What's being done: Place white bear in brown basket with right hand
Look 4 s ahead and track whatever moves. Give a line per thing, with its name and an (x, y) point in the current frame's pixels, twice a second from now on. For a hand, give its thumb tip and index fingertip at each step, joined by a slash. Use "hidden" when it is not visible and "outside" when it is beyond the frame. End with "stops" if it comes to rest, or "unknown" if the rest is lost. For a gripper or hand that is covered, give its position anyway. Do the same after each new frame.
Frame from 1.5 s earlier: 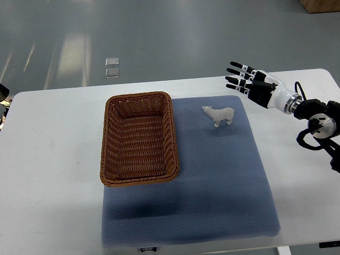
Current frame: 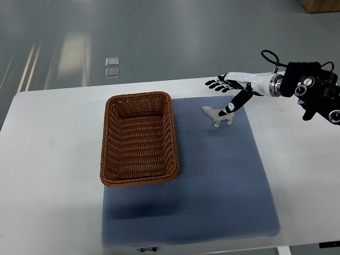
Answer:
white toy bear: (219, 115) (219, 115) (219, 115) (208, 101) (158, 98) (136, 117) (141, 131) (138, 131) (138, 131)
black and white robot hand: (219, 114)/(206, 84) (220, 118)/(209, 94) (220, 121)/(211, 105) (208, 109)/(202, 93) (160, 106)/(152, 90) (139, 125)/(129, 110) (144, 134)/(129, 112) (156, 109)/(146, 77) (178, 85)/(183, 57)

